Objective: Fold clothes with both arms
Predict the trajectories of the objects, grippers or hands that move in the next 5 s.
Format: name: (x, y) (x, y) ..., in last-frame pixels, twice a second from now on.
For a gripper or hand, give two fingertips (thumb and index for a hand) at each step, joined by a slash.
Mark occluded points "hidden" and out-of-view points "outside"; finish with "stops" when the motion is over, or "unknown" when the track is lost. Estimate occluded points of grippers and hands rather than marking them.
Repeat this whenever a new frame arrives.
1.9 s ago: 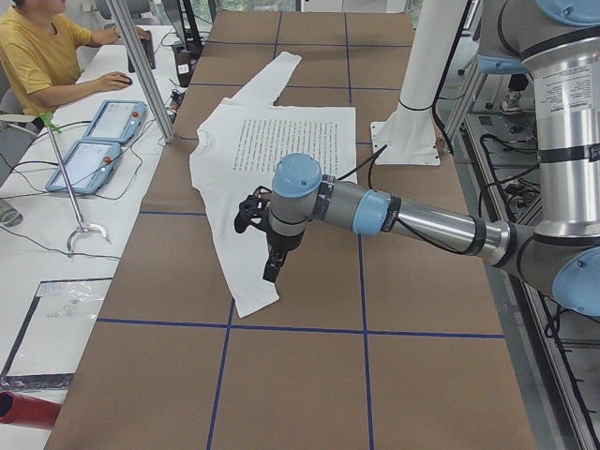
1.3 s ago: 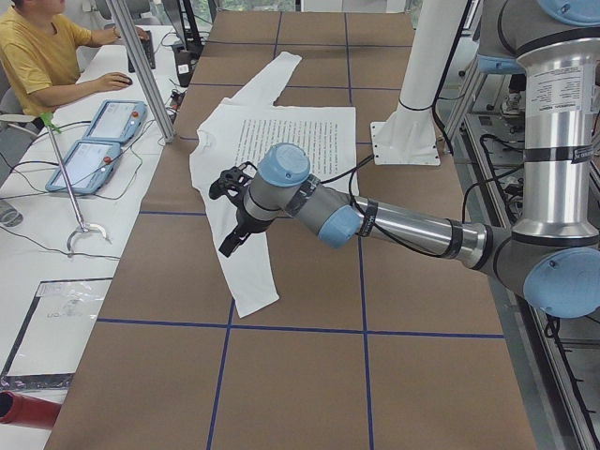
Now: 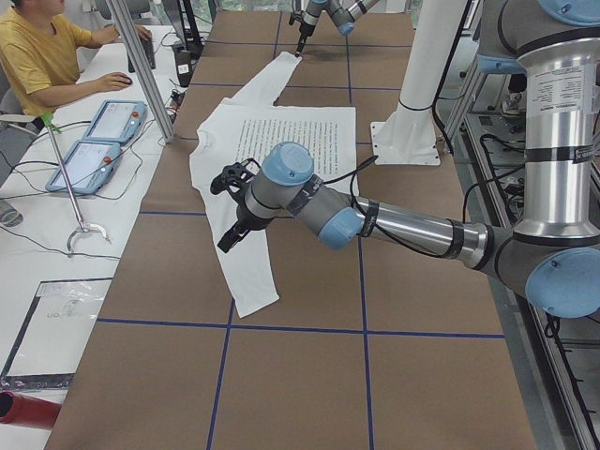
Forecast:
hand on the left: (139, 36)/(151, 37) (139, 35)/(151, 36) (134, 37)/(144, 36) (128, 40)/(136, 36) (122, 42)/(128, 37) stops
robot's left gripper: (225, 248)/(249, 226) (225, 248)/(250, 227) (225, 249)/(250, 227) (226, 249)/(250, 227) (226, 251)/(250, 229) (226, 253)/(250, 231) (226, 254)/(250, 232) (225, 254)/(248, 231) (228, 260)/(251, 238) (243, 282)/(262, 261) (255, 301)/(273, 280)
robot's right gripper: (297, 59)/(299, 54) (297, 60)/(298, 58) (295, 58)/(295, 58) (278, 49)/(278, 49) (256, 55)/(256, 55) (238, 93)/(238, 93) (234, 127)/(234, 126) (235, 131)/(241, 122) (229, 106)/(237, 94) (238, 64)/(241, 54) (251, 44)/(251, 35)

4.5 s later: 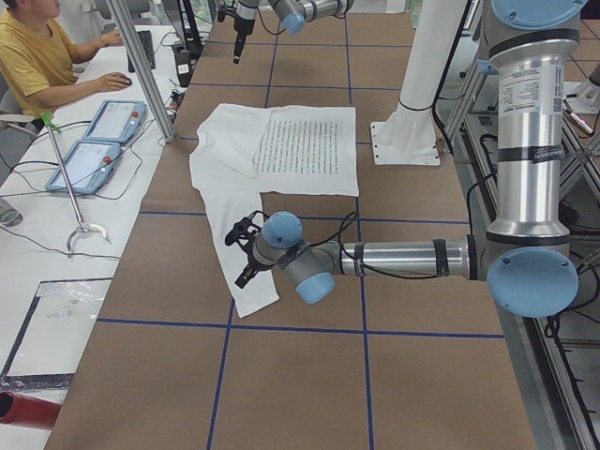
white long-sleeved shirt: (260, 176) (260, 176) (260, 176) (260, 176) (260, 175) (262, 169) (264, 162) (268, 157) (272, 152) stops
robot's left gripper: (242, 281)/(261, 259) (254, 300)/(272, 280) (262, 304)/(280, 285) (269, 300)/(277, 292) (270, 287)/(270, 286) (248, 239)/(249, 239) (219, 171)/(219, 171) (228, 120)/(228, 119) (249, 105)/(249, 104) (268, 104)/(271, 96) (282, 123)/(291, 106)
robot's right gripper: (237, 66)/(240, 56) (251, 44)/(251, 35) (252, 43)/(253, 34) (253, 42)/(253, 33) (253, 42)/(253, 33) (254, 42)/(254, 33) (254, 42)/(255, 33) (254, 42)/(255, 33) (254, 42)/(255, 33) (256, 43)/(257, 34) (281, 57)/(283, 49)

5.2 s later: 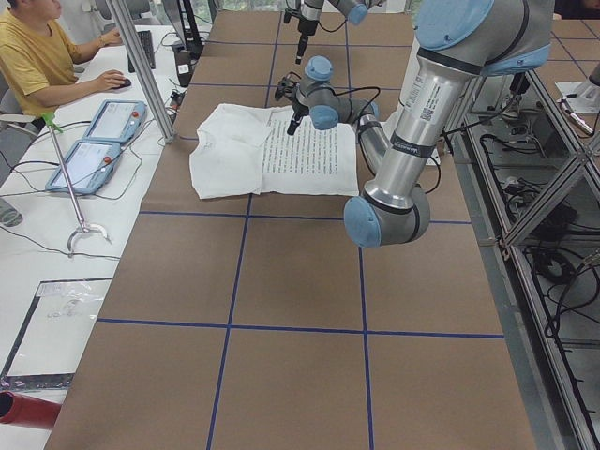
hand on the right: (117, 74)/(126, 80) (125, 67)/(134, 71) (126, 66)/(135, 70) (126, 66)/(135, 70) (126, 66)/(135, 70) (126, 66)/(135, 70) (120, 69)/(129, 72) (113, 72)/(123, 74) (117, 75)/(127, 79) (121, 76)/(131, 82) (122, 69)/(132, 74)
robot's left gripper: (290, 134)/(298, 117) (320, 172)/(327, 153) (349, 190)/(352, 172) (352, 194)/(354, 181) (352, 195)/(354, 184) (352, 193)/(353, 188) (352, 177)/(353, 177) (354, 168)/(354, 168) (354, 168)/(354, 168) (354, 167)/(354, 167) (360, 152)/(360, 152)
robot's right gripper: (298, 66)/(300, 58) (336, 83)/(337, 74) (343, 86)/(344, 76) (343, 86)/(344, 76) (343, 87)/(344, 77) (345, 89)/(346, 79) (348, 97)/(349, 89) (352, 109)/(353, 102) (351, 113)/(352, 107) (351, 111)/(351, 110) (352, 91)/(352, 91)

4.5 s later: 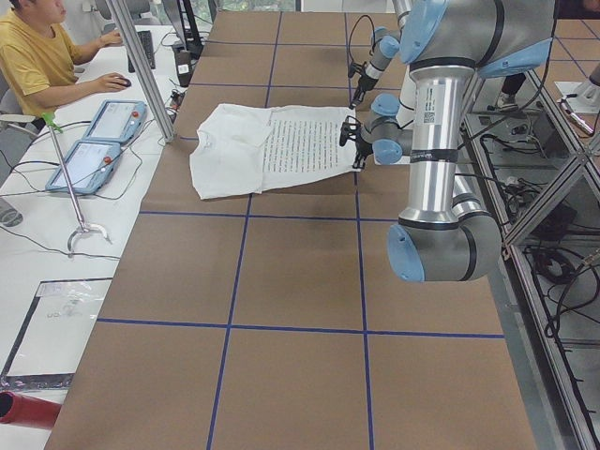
white long-sleeved shirt: (269, 149) (271, 149) (273, 150) (274, 150) (265, 154) (262, 155) stops
hand on the right: (121, 77)/(131, 82) (122, 69)/(132, 74) (124, 62)/(133, 66) (125, 56)/(133, 59) (125, 62)/(135, 65) (126, 64)/(135, 68) (126, 64)/(135, 68) (121, 66)/(130, 70) (114, 70)/(123, 72) (112, 73)/(121, 75) (118, 76)/(128, 80)
robot's left gripper: (354, 168)/(354, 167) (359, 153)/(359, 153) (360, 122)/(360, 122) (306, 124)/(306, 124) (251, 142)/(251, 141) (227, 168)/(227, 168) (223, 179)/(226, 175) (238, 183)/(249, 169) (280, 190)/(288, 173) (296, 191)/(300, 177) (298, 184)/(298, 183)
robot's right gripper: (351, 111)/(351, 110) (352, 93)/(352, 93) (350, 58)/(350, 57) (311, 55)/(311, 55) (266, 66)/(266, 66) (239, 88)/(240, 88) (237, 95)/(238, 94) (235, 97)/(240, 88) stops

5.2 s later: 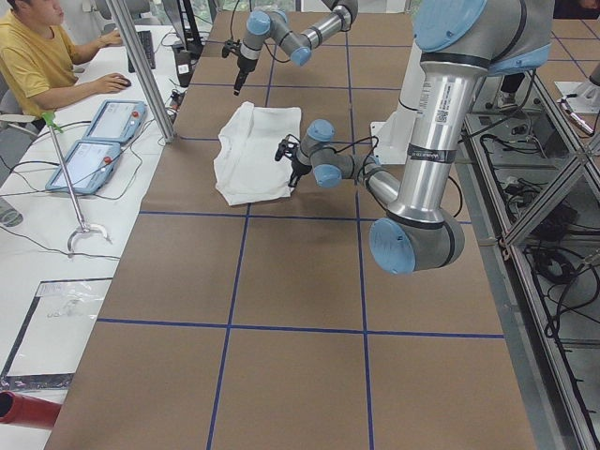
white long-sleeved shirt: (257, 156) (243, 162) (235, 166) (230, 168) (227, 169) (227, 169) (227, 169) (227, 168) (228, 167) (238, 161) (259, 152)
hand on the left: (122, 42)/(127, 37) (122, 42)/(127, 37) (122, 42)/(127, 37) (122, 42)/(127, 37) (122, 43)/(127, 39) (122, 45)/(127, 45) (122, 48)/(127, 51) (121, 50)/(127, 55) (121, 53)/(127, 57) (115, 55)/(119, 59) (97, 60)/(94, 65)
robot's left gripper: (290, 186)/(290, 185) (241, 200)/(242, 200) (200, 198)/(201, 198) (183, 194)/(187, 190) (183, 197)/(196, 182) (183, 198)/(196, 183) (184, 198)/(196, 183) (185, 199)/(197, 183) stops
robot's right gripper: (237, 96)/(243, 85) (241, 100)/(246, 89) (246, 107)/(252, 96) (255, 119)/(261, 108) (264, 127)/(270, 119) (269, 132)/(276, 124) (271, 132)/(276, 127) (270, 132)/(274, 127) (270, 128)/(270, 127) (279, 116)/(280, 116) (314, 116)/(314, 115)

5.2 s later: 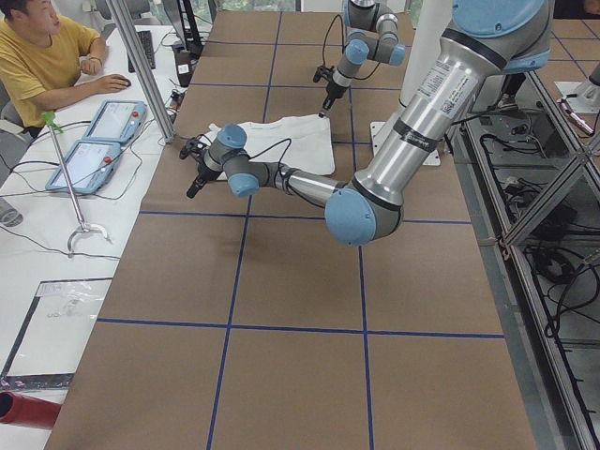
white long-sleeved shirt: (267, 149) (267, 149) (266, 150) (267, 149) (268, 149) (269, 146) (272, 140) stops
hand on the left: (90, 63)/(84, 67) (86, 67)/(79, 73) (81, 71)/(74, 79) (67, 79)/(58, 87) (48, 90)/(38, 96) (37, 97)/(27, 101) (37, 97)/(28, 101) (37, 98)/(28, 100) outside outside outside
hand on the right: (121, 78)/(131, 82) (120, 76)/(130, 81) (119, 74)/(129, 80) (113, 67)/(122, 73) (105, 58)/(113, 63) (103, 57)/(112, 61) (114, 69)/(124, 74) (120, 74)/(130, 78) (117, 68)/(126, 68) (119, 65)/(128, 65) (124, 64)/(133, 67)
robot's left gripper: (190, 196)/(203, 181) (197, 194)/(210, 178) (199, 193)/(212, 177) (199, 193)/(212, 177) (199, 193)/(212, 177) (199, 192)/(212, 176) (199, 192)/(212, 176) (200, 192)/(213, 176) (200, 192)/(213, 176) (200, 191)/(214, 175) (226, 174)/(235, 154)
robot's right gripper: (320, 118)/(320, 117) (307, 119)/(310, 110) (298, 136)/(300, 120) (296, 142)/(298, 126) (298, 140)/(298, 127) (297, 132)/(297, 131) (296, 126)/(296, 125) (299, 111)/(299, 110) (295, 111)/(295, 101) (289, 99)/(289, 99) (286, 100)/(286, 97)

